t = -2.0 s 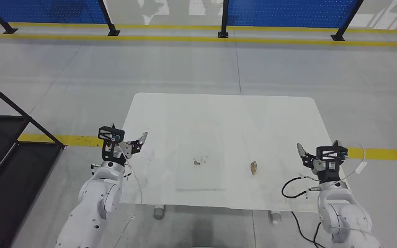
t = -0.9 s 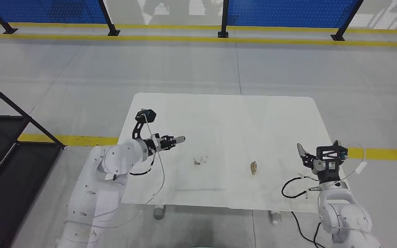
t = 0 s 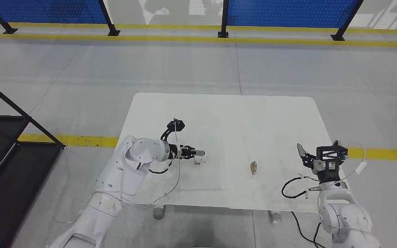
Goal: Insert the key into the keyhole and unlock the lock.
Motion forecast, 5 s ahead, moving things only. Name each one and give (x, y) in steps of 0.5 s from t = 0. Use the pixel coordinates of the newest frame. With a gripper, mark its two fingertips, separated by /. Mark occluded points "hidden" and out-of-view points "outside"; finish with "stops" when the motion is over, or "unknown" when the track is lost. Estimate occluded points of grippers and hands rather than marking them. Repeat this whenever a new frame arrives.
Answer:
small silver key: (197, 163) (197, 163) (198, 163) (190, 156) (183, 149) (166, 147) (164, 146) stops
robot's left gripper: (182, 152)/(205, 153) (191, 159)/(204, 161) (195, 161)/(202, 162) (197, 159)/(198, 159) (188, 147)/(188, 147) (163, 145)/(163, 144) (160, 144)/(160, 144) stops
robot's right gripper: (295, 145)/(338, 143) (295, 145)/(338, 143) (295, 145)/(338, 143) (295, 145)/(338, 143) (295, 145)/(338, 143) (295, 145)/(338, 143) (285, 145)/(325, 141) (251, 157)/(284, 148) (241, 167)/(273, 160) (238, 172)/(269, 163) (246, 169)/(260, 166)

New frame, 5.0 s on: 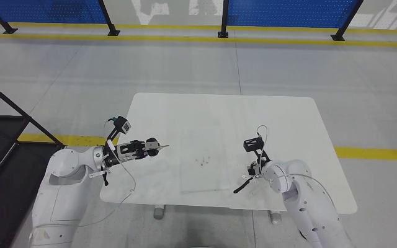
small silver key: (163, 146) (163, 146) (163, 146) (163, 146) (163, 146) (163, 146) (163, 146) (167, 148) (190, 150) (200, 151) (207, 151)
brass padlock: (254, 168) (254, 169) (256, 159) (258, 147) (259, 143) (255, 146) (233, 153) (230, 153) stops
robot's left gripper: (160, 144)/(160, 144) (160, 144)/(160, 144) (160, 144)/(160, 144) (160, 144)/(160, 144) (160, 144)/(160, 144) (160, 144)/(160, 144) (160, 144)/(160, 144) (164, 145)/(164, 145) (188, 148)/(188, 148) (200, 148)/(200, 148) (207, 149)/(207, 149)
robot's right gripper: (246, 169)/(260, 166) (247, 171)/(258, 168) (255, 158)/(255, 158) (253, 144)/(254, 145) (252, 143)/(252, 144) (249, 145)/(249, 145) (227, 152)/(227, 153) stops

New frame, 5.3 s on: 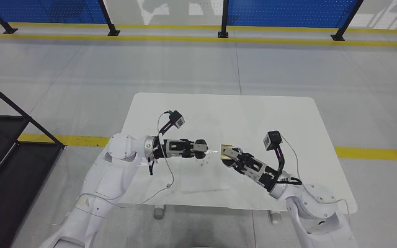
small silver key: (212, 151) (212, 152) (213, 152) (213, 153) (207, 158) (205, 163) (205, 164) (206, 163) (205, 163) (204, 166) (205, 168)
brass padlock: (229, 153) (228, 153) (227, 154) (227, 155) (226, 158) (223, 161) (222, 163) (221, 165) (221, 164) (221, 166) (220, 168)
robot's left gripper: (208, 148)/(208, 148) (210, 148)/(210, 148) (210, 149)/(210, 149) (211, 151)/(211, 151) (205, 157)/(205, 157) (201, 162)/(201, 161) (202, 162)/(202, 162) (203, 162)/(203, 162) (203, 164)/(203, 164) (201, 168)/(201, 168) (202, 169)/(202, 168)
robot's right gripper: (223, 152)/(223, 152) (222, 152)/(222, 153) (221, 153)/(221, 154) (220, 155)/(220, 155) (220, 158)/(220, 159) (217, 163)/(217, 163) (216, 166)/(216, 166) (215, 166)/(215, 167) (215, 166)/(215, 166) (215, 169)/(215, 169) (214, 172)/(214, 172)

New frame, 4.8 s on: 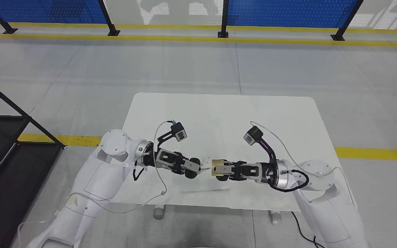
small silver key: (205, 169) (206, 168) (204, 169) (203, 169) (205, 172) (203, 175) (201, 178) stops
brass padlock: (220, 168) (220, 169) (220, 169) (220, 170) (223, 170) (222, 172) (221, 174) (219, 176) (217, 177) (216, 178) (215, 179)
robot's left gripper: (201, 169)/(201, 169) (203, 170)/(203, 169) (202, 171)/(202, 170) (200, 171)/(200, 171) (202, 174)/(202, 174) (200, 177)/(200, 177) (198, 179)/(198, 179) stops
robot's right gripper: (214, 171)/(214, 171) (214, 171)/(213, 172) (214, 173)/(214, 173) (215, 174)/(215, 175) (217, 174)/(217, 174) (219, 178)/(219, 178) (216, 180)/(216, 180) (214, 182)/(214, 182) (213, 182)/(213, 182) (211, 183)/(211, 183) (211, 185)/(211, 185)

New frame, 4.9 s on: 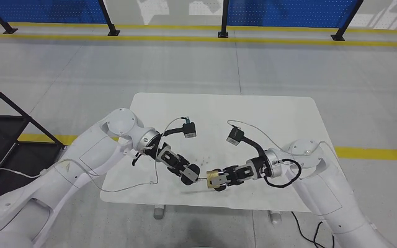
small silver key: (202, 179) (202, 179) (204, 178) (207, 173) (212, 159) (215, 150) stops
brass padlock: (215, 179) (214, 180) (213, 178) (216, 172) (222, 159) (225, 151) stops
robot's left gripper: (198, 180)/(198, 180) (199, 179)/(199, 179) (202, 178)/(202, 178) (204, 175)/(204, 175) (195, 156)/(195, 156) (193, 147)/(190, 147) (193, 147)/(190, 147) (194, 142)/(191, 139) (195, 143)/(195, 141) (208, 144)/(209, 142) (213, 145)/(214, 145)
robot's right gripper: (211, 184)/(211, 184) (209, 185)/(209, 185) (208, 184)/(208, 184) (209, 178)/(209, 178) (216, 163)/(215, 163) (219, 152)/(219, 153) stops

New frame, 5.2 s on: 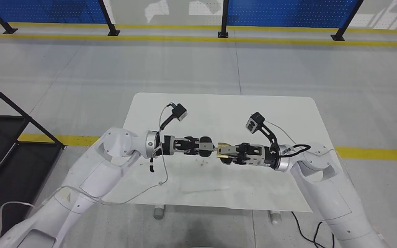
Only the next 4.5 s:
robot's left gripper: (214, 147)/(215, 146) (215, 150)/(215, 150) (216, 149)/(216, 149) (215, 148)/(215, 148) (215, 148)/(215, 148) (216, 151)/(217, 151) (217, 149)/(217, 150) (217, 150)/(217, 151) (217, 152)/(217, 153) (215, 151)/(216, 155)

